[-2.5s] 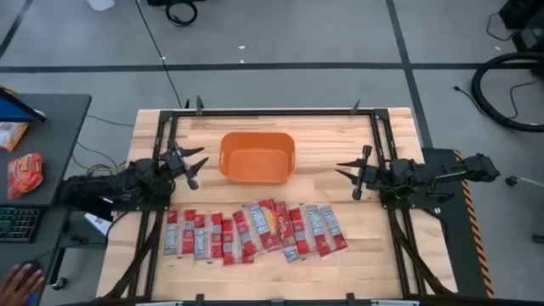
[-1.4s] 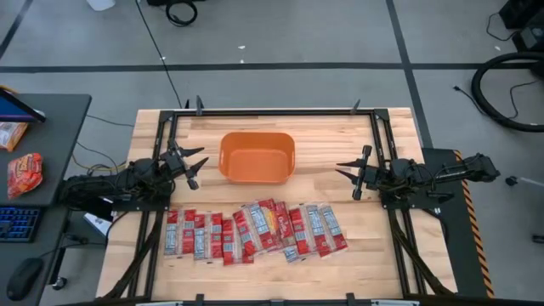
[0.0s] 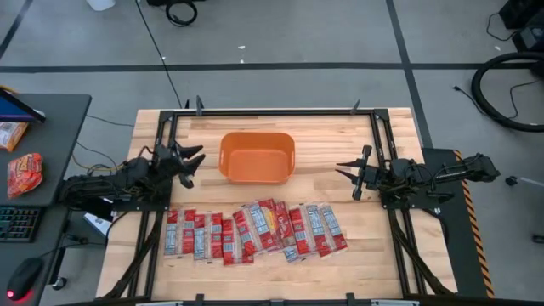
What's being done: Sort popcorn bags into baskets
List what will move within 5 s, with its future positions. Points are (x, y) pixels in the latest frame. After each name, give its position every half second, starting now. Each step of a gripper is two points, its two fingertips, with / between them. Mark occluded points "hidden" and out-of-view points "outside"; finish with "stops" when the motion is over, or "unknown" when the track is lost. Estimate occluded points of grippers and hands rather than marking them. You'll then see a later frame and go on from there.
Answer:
robot's left gripper: (204, 147)/(206, 154) (204, 148)/(201, 149) (198, 145)/(192, 145) (214, 156)/(208, 159) (237, 212)/(237, 214) (246, 237)/(248, 243) (257, 239)/(258, 249) (252, 240)/(255, 254) (244, 230)/(241, 241) (249, 235)/(246, 246) (257, 248)/(258, 261)
robot's right gripper: (335, 169)/(336, 164) (335, 169)/(336, 164) (345, 151)/(347, 147) (354, 137)/(353, 136) (343, 159)/(341, 157) (337, 164)/(337, 161) (329, 172)/(330, 169) stops

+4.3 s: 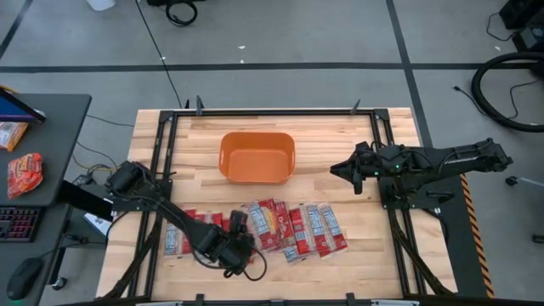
red popcorn bag with blue label: (256, 229) (256, 229) (256, 229) (256, 229) (256, 229) (256, 229) (256, 229) (256, 230) (258, 235) (264, 228) (261, 184)
robot's left gripper: (247, 232)/(244, 243) (259, 243)/(258, 255) (244, 248)/(247, 258) (237, 240)/(241, 245) (235, 218)/(240, 222) (232, 210)/(236, 212) (234, 201)/(242, 206) (243, 212)/(249, 216) (246, 220)/(247, 220) (256, 218)/(256, 218) (258, 177)/(259, 177)
robot's right gripper: (330, 171)/(330, 168) (330, 170)/(330, 167) (329, 165)/(330, 163) (330, 178)/(330, 174) (330, 182)/(330, 179) (330, 180)/(330, 177) stops

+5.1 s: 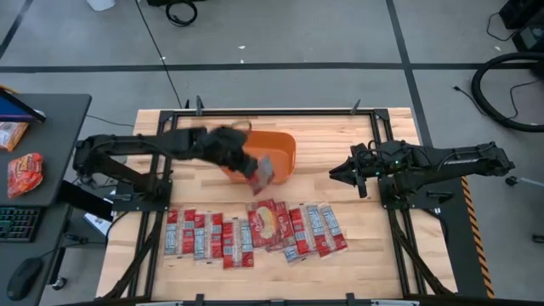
red popcorn bag with blue label: (260, 174) (266, 161) (265, 165) stops
robot's left gripper: (259, 165)/(259, 165) (264, 148)/(264, 148) (255, 160)/(259, 160) (263, 170)/(269, 177) (250, 215)/(256, 222) (231, 242)/(237, 247) (240, 228)/(247, 232) (253, 208)/(260, 212) (260, 205)/(265, 210) (259, 196)/(264, 203) (260, 200)/(264, 207)
robot's right gripper: (329, 176)/(329, 173) (329, 176)/(329, 172) (329, 175)/(328, 171) (329, 176)/(329, 172) (330, 181)/(330, 177) (340, 183)/(339, 180) (341, 179)/(340, 175) stops

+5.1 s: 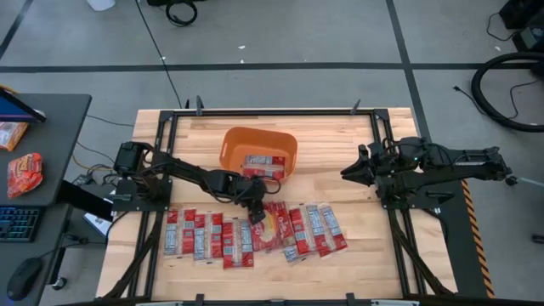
red and yellow popcorn bag: (264, 227) (265, 235) (266, 246) (266, 246) (267, 251) (267, 257) (270, 255) (272, 229) (263, 177) (267, 157) (270, 160)
robot's left gripper: (260, 202)/(263, 209) (259, 211)/(261, 216) (259, 220)/(259, 220) (259, 216)/(262, 223) (259, 222)/(261, 229) (258, 235)/(259, 240) (260, 235)/(260, 236) (264, 215)/(264, 215) (266, 174)/(266, 174) (270, 151)/(270, 151) (262, 161)/(262, 162)

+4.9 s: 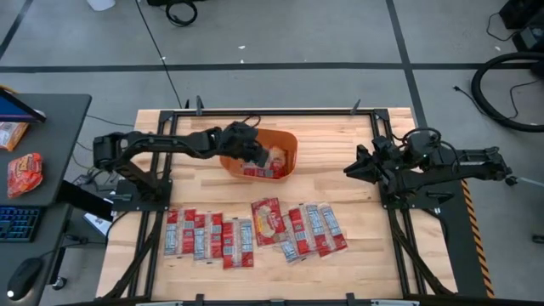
red and yellow popcorn bag: (269, 221) (269, 221) (269, 221) (269, 221) (269, 221) (269, 221) (269, 221) (269, 222) (274, 232) (280, 214) (283, 187)
robot's left gripper: (269, 157)/(269, 157) (254, 162)/(259, 165) (256, 191)/(260, 196) (237, 221)/(241, 227) (233, 217)/(237, 224) (250, 224)/(254, 232) (252, 222)/(255, 230) (254, 221)/(258, 229) (250, 222)/(253, 230) (252, 215)/(256, 221) (274, 194)/(278, 200)
robot's right gripper: (346, 174)/(343, 171) (344, 176)/(342, 174) (339, 209)/(337, 206) (333, 226)/(332, 222) (313, 225)/(313, 219) (284, 223)/(290, 215) (275, 215)/(283, 211) (270, 218)/(276, 214) (275, 226)/(276, 225) (283, 207)/(283, 206) (293, 179)/(293, 178)

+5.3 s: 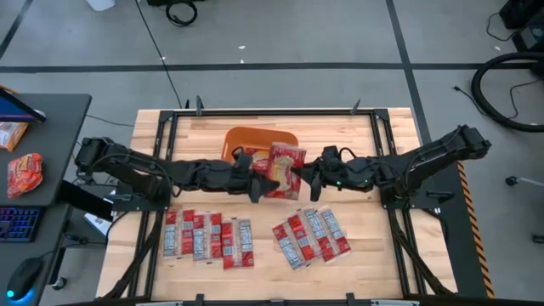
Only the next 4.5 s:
red and yellow popcorn bag: (285, 171) (282, 169) (273, 160) (264, 150) (262, 156) stops
robot's left gripper: (278, 179)/(281, 183) (280, 172)/(281, 173) (265, 159)/(266, 160) (256, 152)/(258, 154) (258, 154)/(258, 156) (256, 136)/(255, 146) (256, 139)/(259, 148) (249, 188)/(253, 195) (243, 219)/(248, 227) (273, 225)/(278, 232)
robot's right gripper: (292, 168)/(292, 167) (291, 170)/(292, 167) (312, 173)/(314, 169) (312, 182)/(314, 177) (311, 170)/(314, 165) (310, 159)/(313, 155) (310, 169)/(312, 164) (314, 184)/(315, 178) (314, 194)/(314, 188) (328, 220)/(329, 212)

